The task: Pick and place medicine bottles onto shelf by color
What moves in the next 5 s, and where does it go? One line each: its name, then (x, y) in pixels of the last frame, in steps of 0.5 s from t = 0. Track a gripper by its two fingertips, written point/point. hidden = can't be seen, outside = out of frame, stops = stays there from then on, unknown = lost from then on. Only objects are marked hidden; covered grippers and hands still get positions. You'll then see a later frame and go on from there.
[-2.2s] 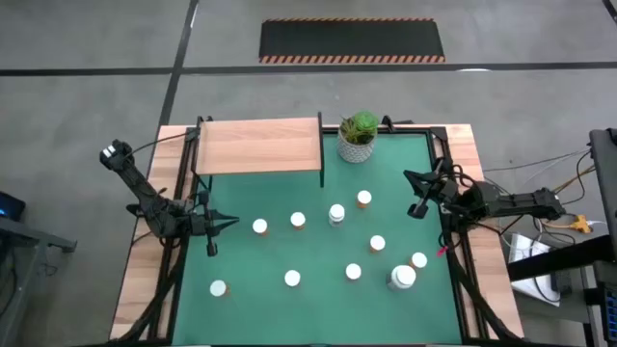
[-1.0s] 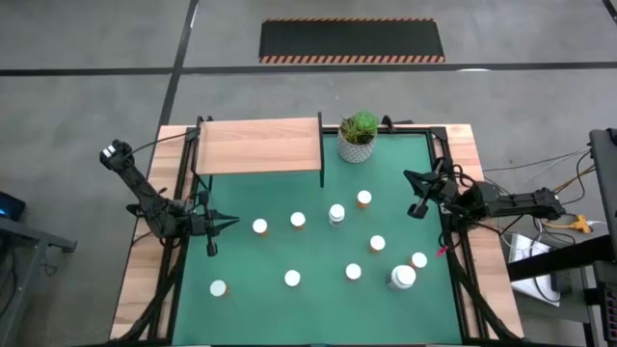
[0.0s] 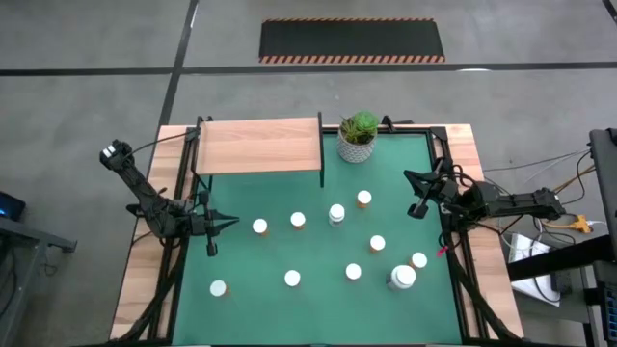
robot's left gripper: (240, 221)/(240, 221) (240, 221)/(240, 221) (240, 221)/(240, 221) (240, 221)/(240, 221) (240, 221)/(240, 221) (240, 221)/(240, 221) (233, 212)/(234, 212) (232, 212)/(232, 213) (232, 223)/(231, 223) (216, 205)/(216, 205) (210, 191)/(211, 192)
robot's right gripper: (395, 176)/(395, 176) (395, 176)/(395, 176) (395, 176)/(395, 176) (395, 176)/(395, 176) (395, 176)/(395, 176) (395, 176)/(395, 176) (394, 180)/(394, 180) (400, 174)/(400, 174) (400, 173)/(400, 173) (375, 170)/(375, 170) (324, 184)/(324, 184)

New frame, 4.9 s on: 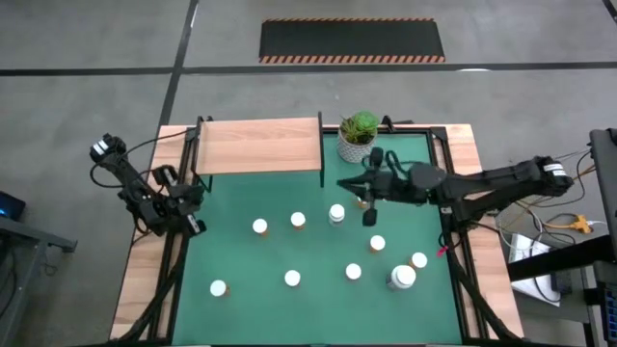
orange pill bottle with white cap: (298, 221) (298, 221) (298, 221) (298, 221) (298, 221) (298, 220) (296, 218) (292, 196) (288, 166) (293, 154) (294, 154)
robot's right gripper: (334, 182)/(334, 182) (299, 201)/(299, 201) (297, 206)/(296, 202) (300, 225)/(296, 207) (300, 227)/(298, 208) (297, 226)/(295, 211) (298, 227)/(297, 215) (290, 204)/(291, 191) (290, 160)/(294, 148) (291, 157)/(296, 142) (295, 164)/(299, 149)

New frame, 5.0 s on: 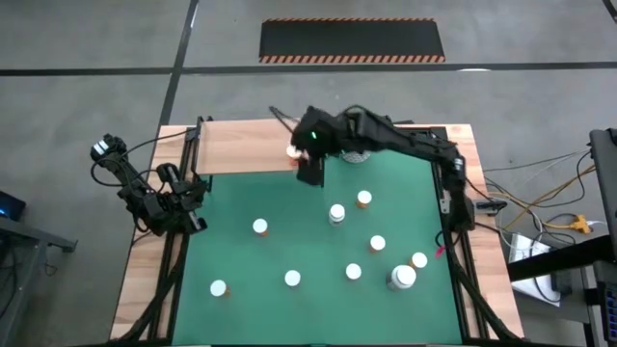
robot's left gripper: (212, 190)/(212, 190) (212, 200)/(212, 200) (213, 206)/(213, 207) (255, 188)/(255, 188) (301, 179)/(301, 179) (306, 150)/(306, 150) (299, 150)/(299, 150) (293, 146)/(293, 146) (276, 143)/(276, 143) (248, 148)/(248, 148) (236, 149)/(236, 149)
robot's right gripper: (295, 164)/(299, 149) (315, 211)/(315, 198) (350, 212)/(350, 198) (364, 210)/(364, 196) stops

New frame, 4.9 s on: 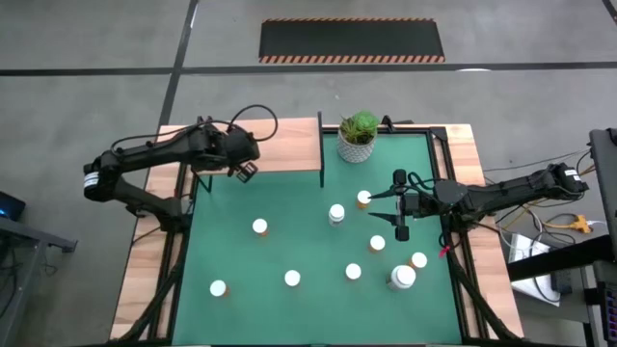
robot's left gripper: (236, 150)/(236, 150) (245, 147)/(245, 147) (231, 153)/(231, 153) (222, 155)/(222, 155) (218, 155)/(218, 155) (255, 177)/(255, 177) (286, 225)/(286, 225) (297, 239)/(297, 239) (295, 243)/(295, 243) (286, 248)/(292, 256) (256, 225)/(269, 239)

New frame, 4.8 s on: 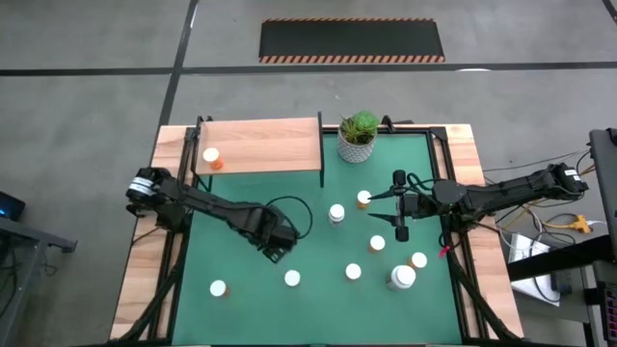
orange pill bottle with white cap: hidden hidden hidden hidden hidden (297, 197) hidden hidden (219, 126) (218, 130) (217, 134)
robot's left gripper: (255, 230)/(268, 244) (253, 220)/(266, 233) (254, 219)/(266, 232) (258, 224)/(266, 232) (277, 236)/(283, 246) (300, 198)/(305, 209) (264, 121)/(271, 130) (232, 115)/(241, 121) (215, 121)/(224, 126) (210, 127)/(221, 133) (209, 131)/(220, 137)

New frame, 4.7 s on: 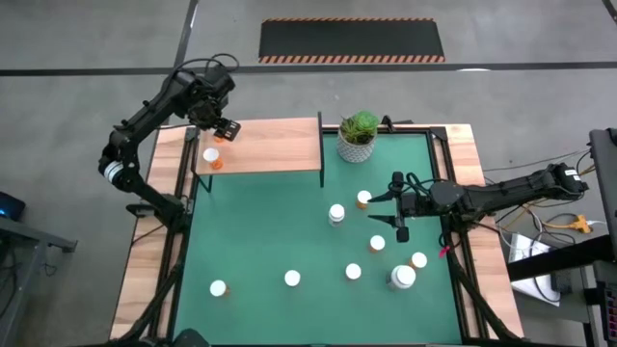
robot's left gripper: (210, 128)/(221, 134) (209, 135)/(220, 140) (209, 134)/(220, 140) (206, 133)/(220, 141) (208, 127)/(219, 135) (254, 145)/(259, 150) (300, 227)/(299, 235) (296, 268)/(294, 276) (304, 250)/(301, 257) (298, 253)/(294, 260) (285, 250)/(281, 257)
robot's right gripper: (368, 216)/(367, 203) (368, 216)/(367, 203) (368, 216)/(367, 203) (368, 216)/(367, 203) (368, 216)/(367, 203) (368, 215)/(367, 202) (368, 214)/(367, 201) (368, 213)/(367, 201) (363, 210)/(362, 197) (337, 213)/(337, 199) (335, 223)/(336, 210)

